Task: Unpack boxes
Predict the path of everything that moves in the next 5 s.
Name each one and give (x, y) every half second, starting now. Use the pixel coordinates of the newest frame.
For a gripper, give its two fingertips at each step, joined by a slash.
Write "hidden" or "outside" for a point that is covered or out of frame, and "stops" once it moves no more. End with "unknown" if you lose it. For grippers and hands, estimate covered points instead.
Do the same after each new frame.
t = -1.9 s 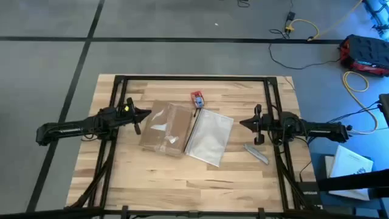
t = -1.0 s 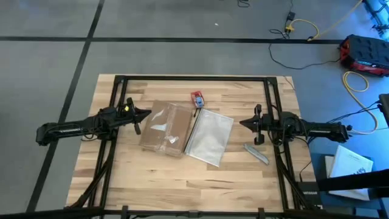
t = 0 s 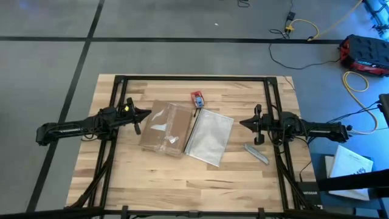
robot's left gripper: (152, 112)/(152, 112) (152, 112)/(152, 112) (152, 112)/(152, 112) (152, 111)/(152, 111) (152, 110)/(152, 110) (132, 94)/(132, 94) (173, 97)/(173, 103) (210, 118)/(210, 129) (207, 132)/(204, 142) (205, 134)/(201, 147) (205, 137)/(201, 148)
robot's right gripper: (239, 123)/(239, 123) (239, 122)/(239, 122) (242, 110)/(242, 110) (242, 109)/(242, 109) (242, 109)/(242, 109) (243, 108)/(243, 107) (244, 108)/(243, 107) (243, 108)/(243, 107) (243, 110)/(243, 108) stops

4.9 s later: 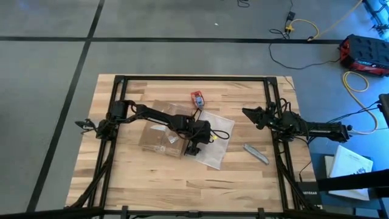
white zipper pouch: (210, 140) (210, 136) (210, 134) (209, 135) (209, 135) (210, 133) (212, 130) (213, 127) (214, 122) (215, 117) (216, 108)
robot's left gripper: (205, 136)/(201, 149) (203, 139)/(202, 142) (203, 140)/(201, 145) (203, 147)/(198, 160) (206, 143)/(202, 156) (208, 142)/(205, 152) (207, 144)/(206, 147) (206, 145)/(206, 145) (211, 140)/(211, 140) (211, 126)/(211, 126) (202, 109)/(202, 109)

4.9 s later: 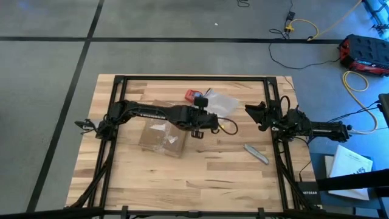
white zipper pouch: (216, 109) (216, 104) (217, 100) (217, 96) (218, 98) stops
robot's left gripper: (205, 112)/(205, 112) (197, 100)/(197, 100) (194, 95)/(194, 95) (193, 92)/(193, 92) (192, 90)/(192, 92) (174, 93)/(175, 101) (169, 91)/(173, 98) (163, 97)/(167, 102) (158, 111)/(161, 114) (139, 112)/(145, 112) (138, 113)/(144, 115)
robot's right gripper: (245, 109)/(245, 106) (245, 110)/(245, 106) (244, 110)/(244, 107) (243, 111)/(244, 108) (243, 112)/(243, 109) (242, 116)/(242, 110) (236, 116)/(239, 105) (225, 117)/(228, 104) (203, 120)/(207, 108) (198, 111)/(206, 106) (201, 114)/(208, 107)

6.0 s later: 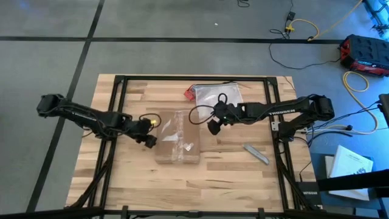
taped cardboard box: (177, 136) (187, 139) (193, 137) (198, 133) (199, 132) (198, 132) (198, 132) (197, 134) (195, 137) stops
white zipper pouch: (219, 100) (219, 100) (222, 99) (229, 98) stops
robot's left gripper: (152, 142)/(157, 144) (168, 156)/(172, 158) (188, 158)/(190, 162) (184, 135)/(185, 140) (169, 105)/(172, 109) (159, 112)/(162, 115) (163, 118)/(166, 122) (169, 130)/(171, 134) (166, 153)/(168, 156) (166, 157)/(166, 161) (175, 153)/(175, 156)
robot's right gripper: (207, 123)/(215, 115) (206, 116)/(214, 110) (197, 127)/(202, 118) (211, 145)/(212, 132) (228, 143)/(233, 131) (229, 138)/(236, 128) (231, 141)/(237, 131) (226, 131)/(233, 121) (220, 127)/(226, 117) (235, 135)/(241, 124) (248, 152)/(254, 141)

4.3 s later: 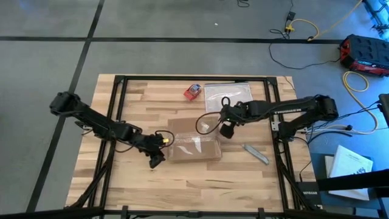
gray utility knife: (256, 154) (256, 154) (256, 154) (256, 154) (256, 154) (256, 154) (254, 152) (244, 138) (229, 124) (214, 120) (204, 120)
robot's left gripper: (165, 156)/(166, 160) (172, 155)/(171, 159) (176, 151)/(176, 154) (179, 149)/(179, 152) (180, 146)/(179, 150) (180, 143)/(181, 146) (182, 135)/(183, 138) (185, 123)/(187, 125) (191, 114)/(192, 116) (194, 115)/(195, 117) (192, 115)/(195, 118)
robot's right gripper: (224, 127)/(230, 117) (243, 145)/(248, 134) (250, 156)/(255, 146) (249, 158)/(253, 147) (250, 156)/(255, 145) (251, 153)/(253, 148) (248, 152)/(250, 148) (239, 139)/(241, 134) (226, 124)/(226, 118) (212, 122)/(211, 117) (203, 122)/(202, 117)

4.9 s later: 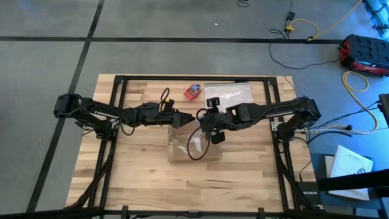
gray utility knife: (205, 120) (200, 120) (197, 120) (195, 120) (195, 120) (195, 119) (195, 119) (194, 117) stops
robot's right gripper: (204, 122)/(203, 116) (199, 119)/(199, 113) (196, 120)/(195, 115) (194, 119)/(193, 114) (194, 118)/(193, 113) (193, 118)/(193, 113) (193, 118)/(193, 113) (191, 115)/(191, 110) (190, 115)/(190, 110) (191, 119)/(191, 109) (194, 127)/(194, 113)

